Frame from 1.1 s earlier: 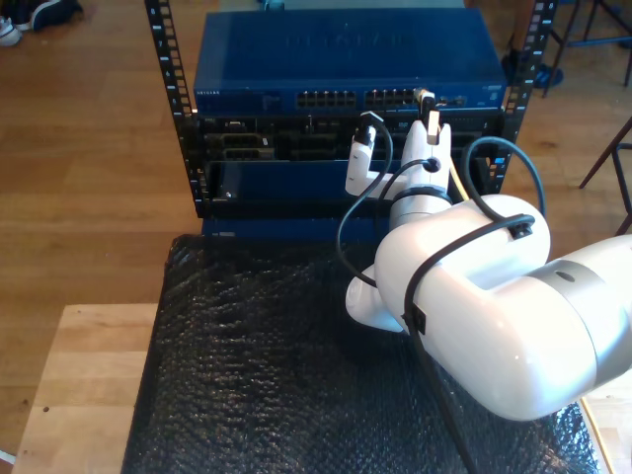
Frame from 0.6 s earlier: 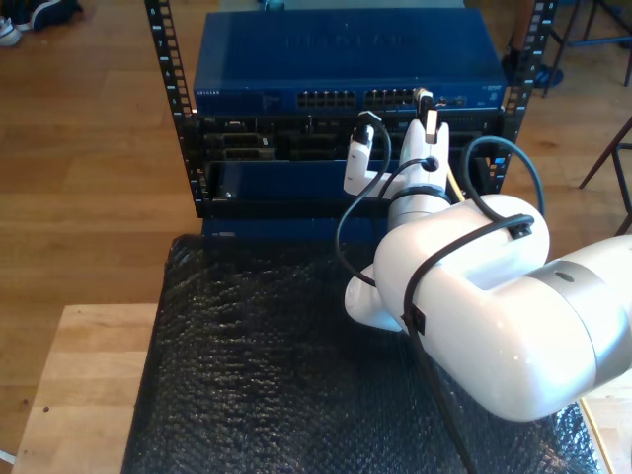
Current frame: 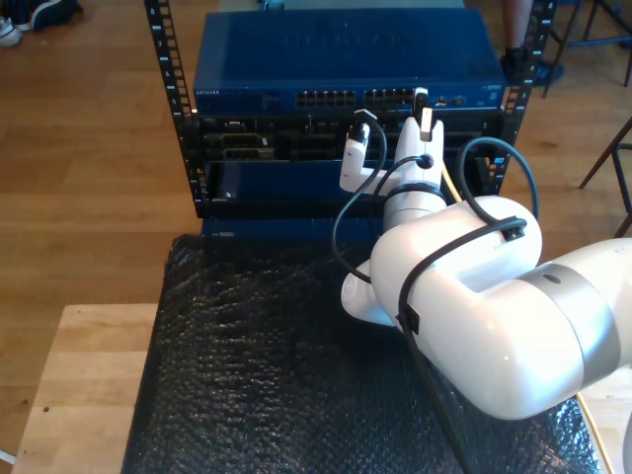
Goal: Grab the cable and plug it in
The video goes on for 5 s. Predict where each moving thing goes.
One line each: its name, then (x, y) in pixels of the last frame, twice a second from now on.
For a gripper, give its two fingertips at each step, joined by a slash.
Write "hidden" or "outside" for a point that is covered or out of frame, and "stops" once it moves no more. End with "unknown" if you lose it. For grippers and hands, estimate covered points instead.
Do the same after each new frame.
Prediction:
robot's right gripper: (422, 103)/(423, 98) (421, 109)/(424, 97) (432, 116)/(436, 100) (427, 141)/(433, 108) (447, 157)/(458, 109) (518, 169)/(525, 103) outside outside outside outside outside

